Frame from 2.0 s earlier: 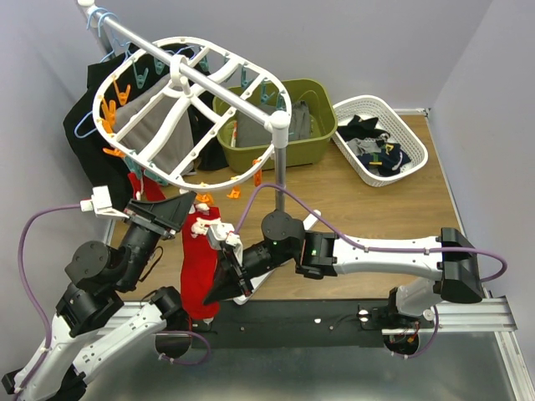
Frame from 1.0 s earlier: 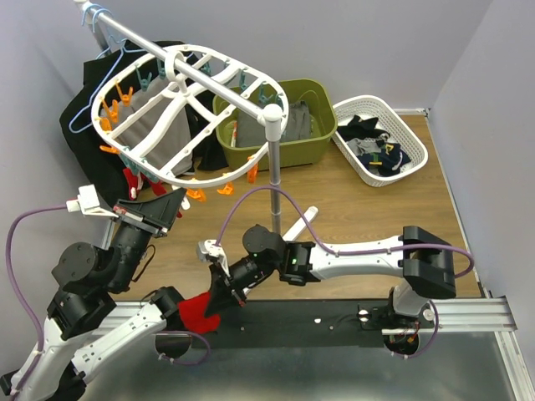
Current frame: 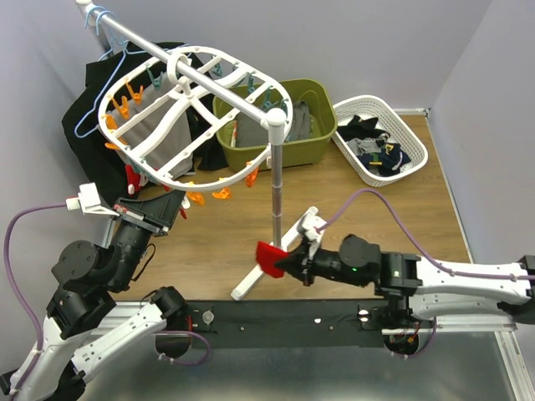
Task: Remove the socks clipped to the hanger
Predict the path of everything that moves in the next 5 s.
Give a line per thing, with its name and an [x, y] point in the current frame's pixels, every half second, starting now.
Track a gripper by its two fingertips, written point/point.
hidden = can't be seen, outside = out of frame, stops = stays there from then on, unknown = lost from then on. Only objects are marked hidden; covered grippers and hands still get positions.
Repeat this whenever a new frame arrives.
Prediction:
red Santa sock: [272, 260] [320, 206] [381, 157] [387, 151] [383, 149] stops
red Santa sock: [146, 186] [148, 186] [148, 185] [138, 189] [148, 197] [150, 196] [154, 196] [148, 195] stops
white oval clip hanger: [195, 119] [194, 118] [194, 117] [185, 127] stops
robot's left gripper: [182, 188]/[182, 188] [188, 188]/[188, 188] [191, 189]/[191, 189] [181, 191]/[182, 191] [195, 201]/[195, 201] [200, 201]/[200, 202] [201, 200]/[201, 200] [201, 200]/[201, 200] [197, 199]/[197, 200] stops
robot's right gripper: [275, 260]/[275, 260] [327, 214]/[327, 214] [372, 145]/[372, 145] [379, 131]/[382, 132] [363, 163]/[386, 171] [330, 222]/[352, 224] [273, 294]/[293, 280] [205, 283]/[223, 258] [186, 255]/[208, 228] [177, 234]/[198, 208] [168, 215]/[189, 193]

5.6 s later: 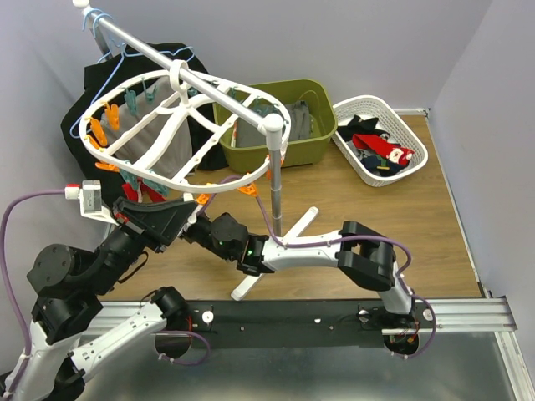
red Santa sock: [145, 196] [160, 198] [175, 207] [183, 224] [193, 236] [198, 240] [201, 241] [208, 247] [244, 283] [271, 268] hidden
white oval clip hanger: [185, 130] [195, 122] [201, 115] [194, 118] stops
robot's left gripper: [193, 200]/[193, 200] [169, 198]/[181, 202] [135, 196]/[143, 195] [159, 205]/[171, 201] [174, 200]/[181, 197] [179, 183]/[192, 181] [188, 181]/[200, 180] [195, 180]/[197, 180] [191, 180]/[194, 179] [188, 179]/[190, 179] [186, 180]/[189, 180]
robot's right gripper: [167, 213]/[167, 213] [177, 222]/[177, 222] [185, 238]/[185, 238] [191, 261]/[191, 261] [194, 275]/[194, 275] [200, 276]/[200, 276] [200, 276]/[200, 276] [201, 277]/[201, 277] [226, 288]/[226, 288] [271, 264]/[271, 264] [328, 221]/[328, 221]

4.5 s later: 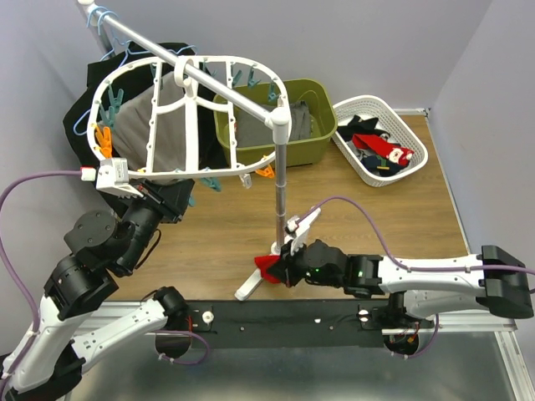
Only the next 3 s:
red Santa sock: [271, 268] hidden [370, 168] [371, 151] [367, 141] stops
robot's left gripper: [188, 179]/[191, 179] [186, 180]/[189, 180] [183, 183]/[186, 183] [175, 191]/[188, 191] [177, 199]/[186, 208] [224, 210]/[230, 227] [241, 219]/[244, 237]
robot's right gripper: [267, 268]/[267, 268] [323, 226]/[323, 226] [379, 133]/[379, 133] [376, 121]/[380, 124] [361, 148]/[384, 157] [334, 181]/[358, 190] [326, 218]/[345, 230]

